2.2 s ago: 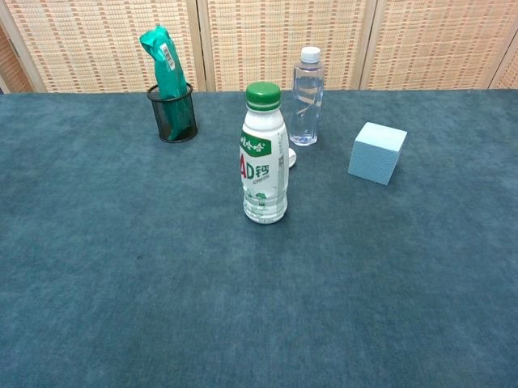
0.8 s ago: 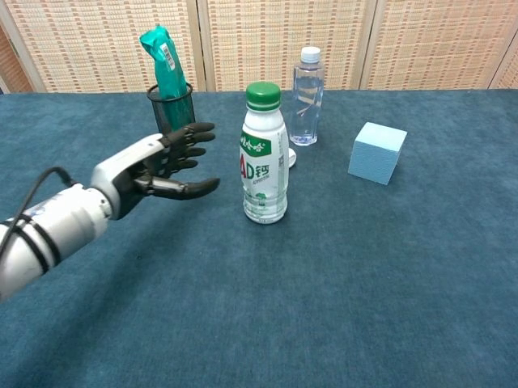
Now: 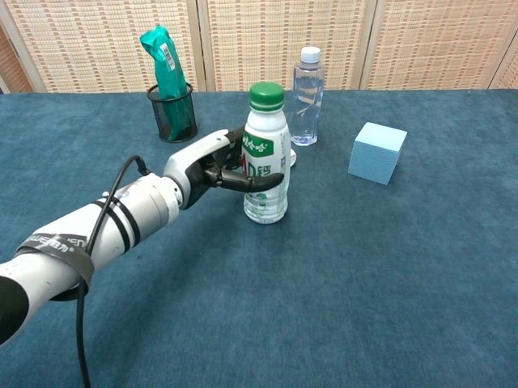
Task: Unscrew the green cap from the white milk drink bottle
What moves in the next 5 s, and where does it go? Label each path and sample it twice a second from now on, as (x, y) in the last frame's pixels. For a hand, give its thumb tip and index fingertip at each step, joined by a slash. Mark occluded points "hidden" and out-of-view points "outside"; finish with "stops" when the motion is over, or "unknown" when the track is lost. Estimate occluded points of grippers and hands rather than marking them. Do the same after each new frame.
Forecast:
white milk drink bottle: (266, 162) (270, 161) (263, 162) (254, 171) (256, 175) (261, 177) (264, 178) (268, 180) (266, 178) (267, 179) (271, 179)
green bottle cap: (266, 94) (273, 93) (263, 93) (258, 103) (266, 108) (276, 111) (284, 114) (289, 118) (285, 115) (288, 116) (296, 117)
left robot hand: (283, 176)/(271, 126) (294, 169)/(283, 128) (285, 165)/(275, 136) (277, 177)/(268, 145) (280, 182)/(272, 152) (285, 185)/(277, 156) (289, 187)/(280, 159) (291, 191)/(282, 163) (289, 191)/(281, 162) (290, 193)/(283, 164) (293, 194)/(286, 167)
right robot hand: outside outside outside (505, 123)/(444, 41) (431, 128)/(369, 70) (375, 138)/(319, 90) (338, 148)/(288, 102) (321, 148)/(269, 101) (322, 130)/(269, 87) (340, 139)/(292, 98) (334, 149)/(283, 108)

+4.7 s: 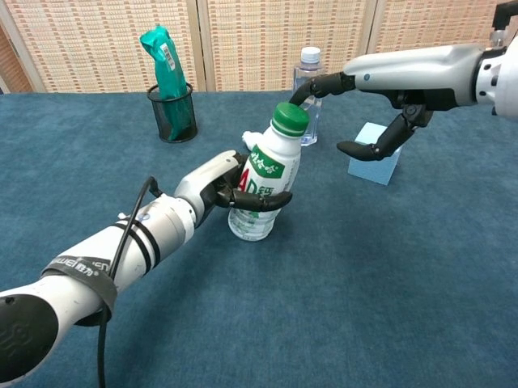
green bottle cap: (291, 117) (300, 117) (292, 116) (289, 116) (289, 119) (282, 127) (287, 127) (292, 129) (295, 124) stops
left robot hand: (291, 195)/(284, 166) (295, 194)/(287, 167) (291, 196)/(284, 168) (290, 197)/(283, 168) (291, 200)/(284, 170) (292, 206)/(286, 175) stops
right robot hand: (338, 145)/(291, 103) (330, 152)/(276, 112) (344, 135)/(295, 102) (345, 135)/(302, 106) (340, 140)/(301, 114) (333, 141)/(295, 120) (339, 134)/(298, 117) (330, 143)/(280, 105) (321, 137)/(265, 99) (345, 146)/(293, 106) (332, 152)/(276, 108)

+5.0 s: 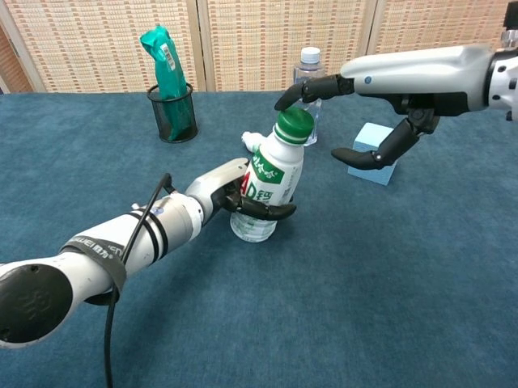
white milk drink bottle: (272, 182) (271, 181) (270, 182) (270, 181) (268, 179) (267, 180) (267, 182) (267, 181) (270, 182) (270, 182) (261, 179)
green bottle cap: (295, 124) (293, 122) (292, 123) (291, 121) (288, 118) (286, 118) (286, 121) (286, 121) (304, 133) (364, 186) (355, 181)
right robot hand: (332, 152)/(276, 108) (337, 126)/(283, 75) (346, 144)/(292, 100) (336, 155)/(276, 108) (330, 123)/(275, 68) (324, 133)/(273, 95) (328, 135)/(281, 105) (321, 138)/(272, 107) (324, 142)/(271, 110) (325, 144)/(273, 116) (362, 116)/(305, 57)

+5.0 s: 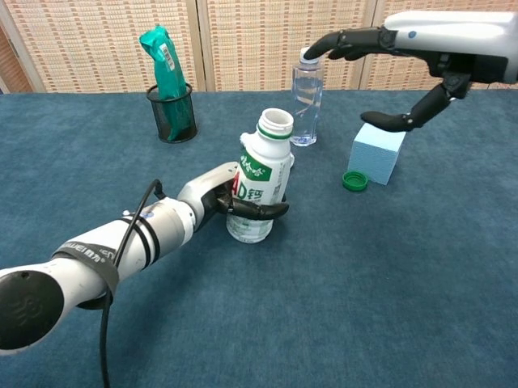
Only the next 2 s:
white milk drink bottle: (261, 179) (239, 175) (242, 209) (257, 201) (269, 186)
left robot hand: (288, 205)/(281, 179) (256, 204)/(253, 163) (231, 231)/(252, 167) (225, 225)/(255, 155) (168, 211)/(201, 141)
right robot hand: (362, 116)/(305, 57) (394, 124)/(334, 61) (417, 131)/(355, 69) (442, 132)/(376, 70) outside

